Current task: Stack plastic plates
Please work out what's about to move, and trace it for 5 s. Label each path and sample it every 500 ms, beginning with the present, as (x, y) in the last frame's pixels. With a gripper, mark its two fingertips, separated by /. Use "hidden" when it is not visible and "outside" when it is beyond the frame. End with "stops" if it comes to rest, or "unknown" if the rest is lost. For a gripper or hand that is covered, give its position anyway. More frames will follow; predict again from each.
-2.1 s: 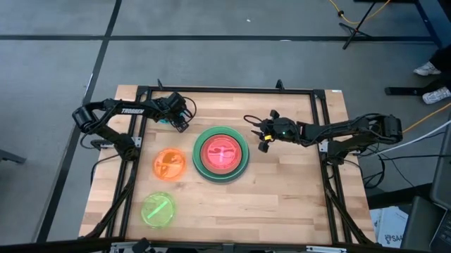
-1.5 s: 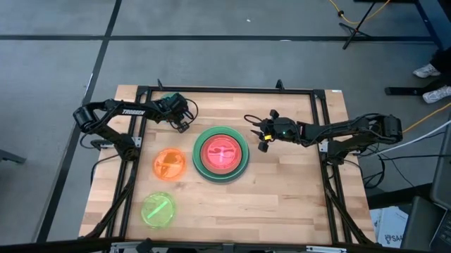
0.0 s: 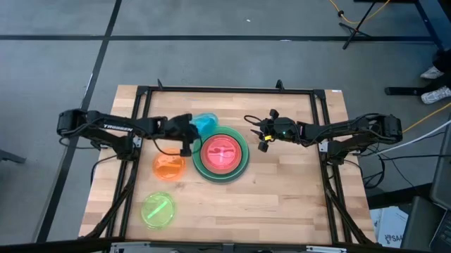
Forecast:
translucent blue plate: (203, 126) (211, 138) (220, 149) (222, 153) stops
robot's left gripper: (201, 137)/(201, 137) (211, 165)/(211, 165) (213, 164)/(213, 165) (210, 157)/(208, 162) (193, 154)/(193, 158) (184, 157)/(184, 161) (184, 146)/(185, 151) (179, 140)/(181, 145) (176, 146)/(178, 151) stops

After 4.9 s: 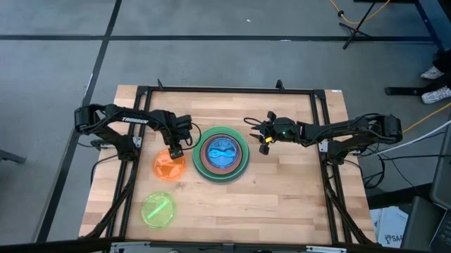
translucent orange plate: (170, 164) (176, 164) (177, 164) (183, 166) (209, 156) (225, 151) stops
robot's left gripper: (176, 148)/(177, 153) (179, 147)/(180, 148) (176, 148)/(176, 148) (176, 154)/(176, 154) (203, 138)/(203, 138) (222, 136)/(222, 136) (221, 135)/(221, 137) (205, 141)/(206, 146) (189, 165)/(188, 169) (183, 171)/(182, 175) (179, 179)/(177, 184)

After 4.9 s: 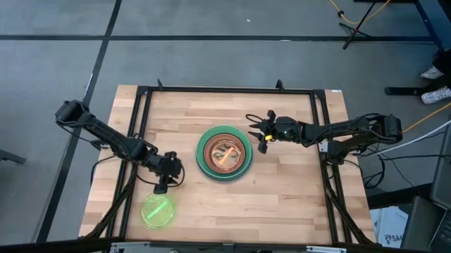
translucent lime green plate: (159, 209) (159, 209) (159, 209) (159, 209) (159, 209) (162, 208) (174, 201) (189, 185) (207, 167) (222, 152) (225, 153)
robot's left gripper: (178, 179)/(177, 183) (179, 178)/(178, 183) (169, 189)/(168, 195) (162, 190)/(161, 196) (162, 190)/(161, 195) (164, 192)/(164, 192) (174, 184)/(174, 184) (185, 170)/(185, 170) (200, 152)/(200, 152) (216, 137)/(216, 137) (217, 138)/(218, 139)

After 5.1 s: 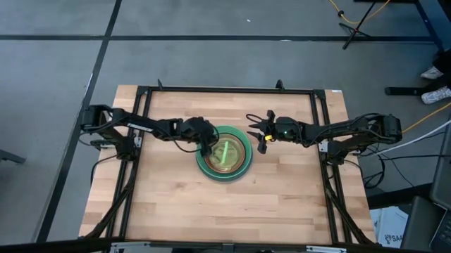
robot's left gripper: (217, 138)/(218, 140) (212, 133)/(212, 138) (202, 130)/(202, 136) (189, 130)/(190, 133) (187, 132)/(187, 133) (187, 131)/(187, 132) (185, 130)/(185, 131) (179, 131)/(179, 131) stops
robot's right gripper: (247, 131)/(249, 126) (247, 130)/(249, 122) (250, 127)/(252, 122) (256, 124)/(256, 123) (266, 124)/(266, 123) (279, 126)/(279, 126) (285, 127)/(285, 127) stops

